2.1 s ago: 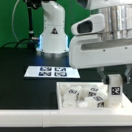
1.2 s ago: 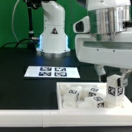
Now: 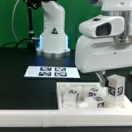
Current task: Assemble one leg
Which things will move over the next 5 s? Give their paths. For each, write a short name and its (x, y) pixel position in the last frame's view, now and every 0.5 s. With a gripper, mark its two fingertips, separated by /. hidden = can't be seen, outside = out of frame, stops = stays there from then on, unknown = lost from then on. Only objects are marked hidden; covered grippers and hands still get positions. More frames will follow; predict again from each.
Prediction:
gripper: (109, 85)/(128, 82) (112, 84)/(125, 84) (112, 84)/(123, 87) (110, 82)/(127, 86) (104, 83)/outside (105, 86)/(125, 81) (111, 84)/(122, 82) (111, 83)/(123, 83) (113, 81)/(123, 84) (110, 81)/(124, 85) (104, 85)/outside

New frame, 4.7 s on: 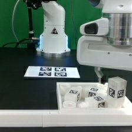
gripper: (107, 84)/(130, 87) (105, 86)/(131, 85) (113, 86)/(124, 85) (112, 85)/(124, 87) (115, 84)/(122, 88) (111, 83)/(127, 90) (110, 84)/outside (105, 87)/(131, 87) (110, 88)/(125, 87) (112, 87)/(124, 88) (114, 85)/(122, 89)

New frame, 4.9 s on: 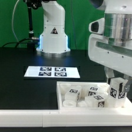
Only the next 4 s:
white table leg: (117, 93) (117, 93) (117, 93) (117, 93) (117, 93) (117, 93) (114, 93) (112, 92) (112, 93)
white square tabletop: (94, 97) (94, 98) (94, 98) (94, 98) (94, 97) (94, 97) (93, 96) (91, 96) (91, 96)
white table leg: (73, 94) (73, 94) (73, 94) (73, 94) (73, 94) (73, 93) (72, 92) (71, 92) (71, 92)
white table leg: (95, 101) (95, 101) (94, 102) (95, 102) (95, 101) (94, 101) (93, 100) (91, 99) (91, 100)
gripper: (114, 85)/(123, 89) (115, 85)/(119, 90) (107, 84)/(127, 93) (105, 85)/outside (108, 90)/(131, 92) (111, 90)/(123, 92) (98, 89)/(109, 92) (103, 90)/(115, 93) (100, 88)/(124, 94)

